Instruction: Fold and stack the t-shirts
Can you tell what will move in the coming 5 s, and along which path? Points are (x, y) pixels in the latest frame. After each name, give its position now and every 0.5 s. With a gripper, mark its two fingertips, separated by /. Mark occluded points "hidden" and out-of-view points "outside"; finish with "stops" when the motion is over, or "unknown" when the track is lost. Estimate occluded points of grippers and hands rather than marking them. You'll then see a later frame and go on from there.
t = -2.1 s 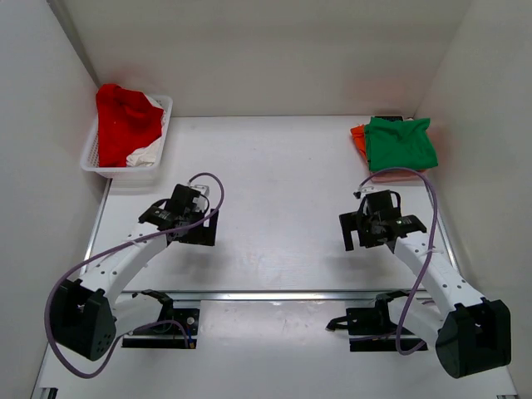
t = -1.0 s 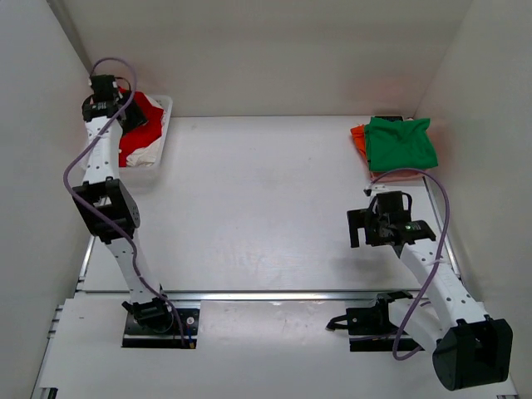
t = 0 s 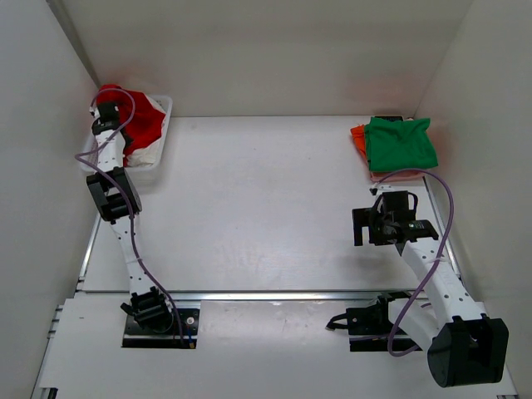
red t-shirt: (130, 121) (122, 116) (114, 111) (126, 122) (120, 103) (113, 86) (126, 115) (144, 90) (233, 156) (246, 197) (243, 199)
white t-shirt: (138, 140) (129, 138) (119, 137) (130, 140) (125, 131) (122, 125) (132, 139) stops
robot's left gripper: (120, 146)/(120, 146) (113, 129)/(116, 128) (87, 91)/(90, 89) (109, 108)/(109, 108) (107, 100)/(108, 99) (70, 46)/(72, 43) (105, 93)/(105, 92) (126, 6)/(128, 5) (196, 127)/(202, 122) (228, 192)/(239, 190) (238, 246)/(255, 243)
robot's right gripper: (357, 238)/(385, 236) (357, 238)/(385, 236) (355, 238)/(383, 235) (355, 238)/(383, 235) (355, 238)/(383, 235) (354, 238)/(382, 235) (354, 238)/(382, 235) (354, 238)/(382, 235) (355, 237)/(384, 234) (348, 233)/(358, 233) (311, 234)/(321, 234)

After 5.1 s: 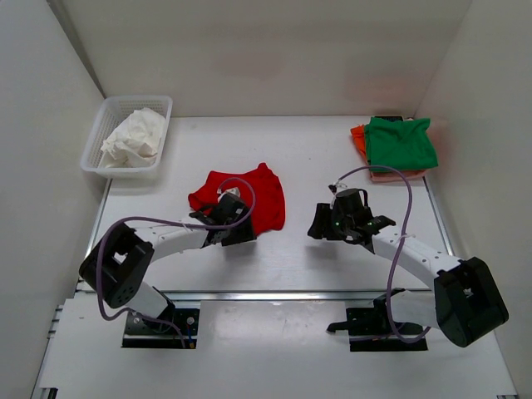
red t-shirt: (243, 199) (243, 199) (242, 203) (234, 212) (232, 211) (231, 211) (224, 210) (227, 195) (228, 198) (228, 207) (234, 215)
robot's left gripper: (241, 240)/(258, 236) (257, 225)/(258, 225) (224, 179)/(225, 179) (227, 209)/(228, 209) (230, 211)/(231, 211) (234, 210)/(234, 210) (229, 200)/(229, 200) (188, 120)/(188, 120) (171, 117)/(171, 117) (175, 136)/(175, 136) (181, 155)/(181, 155)
robot's right gripper: (310, 232)/(320, 233) (309, 232)/(320, 232) (286, 227)/(297, 228) (251, 219)/(260, 221) (261, 224)/(271, 225) (256, 232)/(267, 231) (235, 239)/(248, 236) (301, 222)/(301, 222) (326, 243)/(326, 243) (321, 214)/(335, 213) (288, 200)/(304, 198)

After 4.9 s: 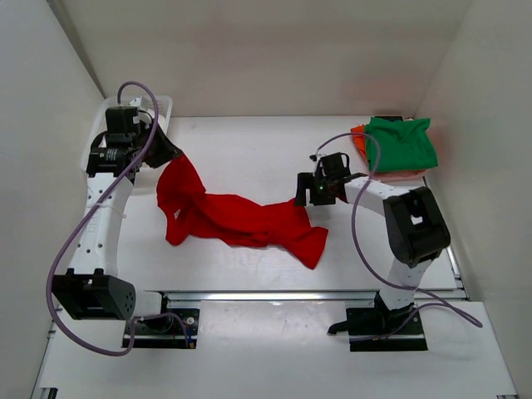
red t-shirt: (234, 215) (234, 216) (229, 174) (203, 189) (258, 211) (267, 206) (269, 200) stops
robot's left gripper: (180, 152)/(180, 152) (182, 160)/(182, 160) (139, 102)/(139, 102) (41, 124)/(41, 124) (152, 80)/(152, 80) (203, 94)/(216, 90) (183, 145)/(208, 137) (199, 262)/(223, 256) (193, 245)/(216, 237) (178, 248)/(202, 240) (191, 241)/(191, 241)
robot's right gripper: (295, 204)/(311, 203) (287, 202)/(287, 202) (333, 142)/(333, 142) (415, 128)/(415, 128) (373, 118)/(373, 118) (338, 111)/(343, 111) (341, 153)/(359, 153) (331, 221)/(350, 222) (341, 232)/(361, 234) (349, 233)/(369, 236) (361, 230)/(361, 230)

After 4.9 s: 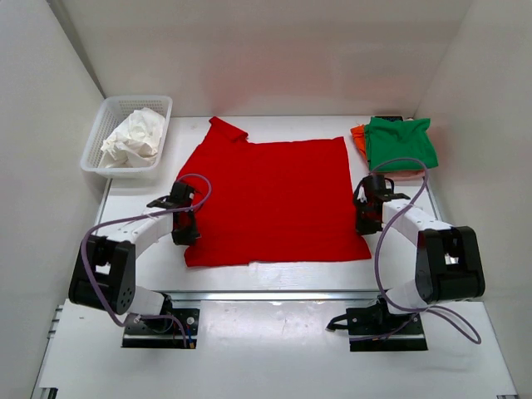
red t-shirt: (269, 200) (264, 190) (265, 186) (266, 185) (266, 185) (267, 186) (265, 190) (265, 190) (256, 179) (251, 140) (252, 150)
robot's left gripper: (193, 242)/(193, 242) (184, 192)/(184, 192) (192, 160)/(197, 158) (201, 218)/(217, 213) (199, 220)/(217, 214) (212, 216)/(212, 216) (210, 219)/(210, 219) (211, 222)/(211, 222) (185, 133)/(185, 133) (114, 85)/(114, 85) (171, 74)/(171, 74)
robot's right gripper: (359, 232)/(359, 232) (374, 184)/(374, 184) (363, 182)/(363, 182) (358, 183)/(358, 183) (355, 195)/(355, 195) (359, 200)/(371, 203) (345, 211)/(360, 212) (352, 207)/(352, 207) (362, 144)/(362, 144) (402, 108)/(402, 108) (357, 104)/(357, 104)

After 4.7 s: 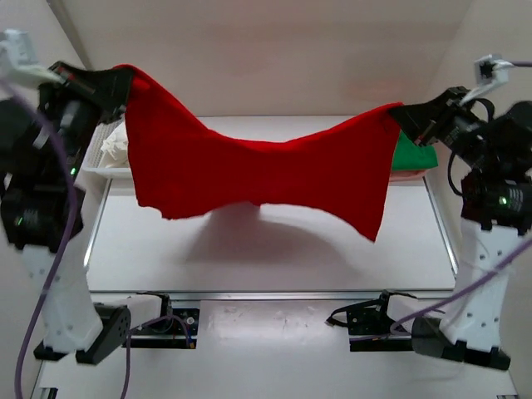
red t-shirt: (254, 162) (250, 139) (246, 116) (267, 193) (270, 218) (271, 220) (271, 220) (270, 210) (270, 204) stops
robot's left gripper: (126, 70)/(126, 70) (161, 80)/(161, 80) (153, 85)/(153, 85) (197, 230)/(197, 230) (197, 245)/(197, 245) (198, 246)/(198, 246) (199, 242)/(199, 242) (198, 208)/(198, 208) (199, 184)/(199, 184) (197, 173)/(197, 173) (196, 168)/(199, 166)
robot's right gripper: (390, 106)/(390, 106) (352, 88)/(352, 88) (367, 95)/(367, 95) (342, 222)/(342, 222) (341, 261)/(356, 267) (331, 277)/(354, 283) (342, 290)/(342, 290) (353, 266)/(353, 266) (358, 249)/(358, 249) (359, 242)/(359, 242) (359, 234)/(360, 234)

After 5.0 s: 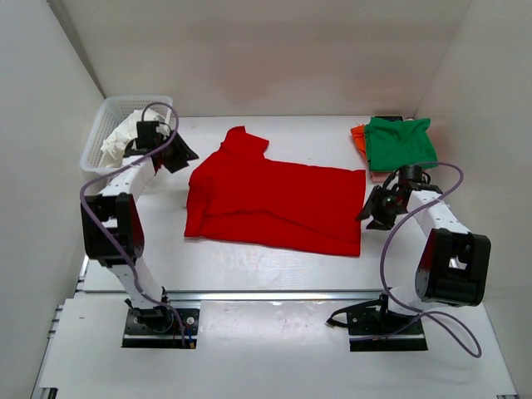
red t-shirt: (269, 199) (269, 199) (269, 199) (269, 199) (270, 199) (278, 196) (283, 196) (284, 196) stops
robot's left gripper: (186, 162)/(197, 154) (195, 207)/(211, 201) (192, 239)/(209, 234) (188, 235)/(202, 230) (187, 225)/(187, 225) (193, 226)/(193, 226) (187, 208)/(187, 208) (193, 218)/(197, 218) (201, 240)/(204, 239) (201, 243)/(214, 235) (216, 237)/(217, 236)
robot's right gripper: (358, 220)/(366, 225) (353, 228)/(367, 234) (351, 252)/(355, 254) (351, 251)/(353, 253) (354, 252)/(354, 252) (371, 239)/(371, 239) (376, 229)/(376, 229) (378, 230)/(378, 230) stops

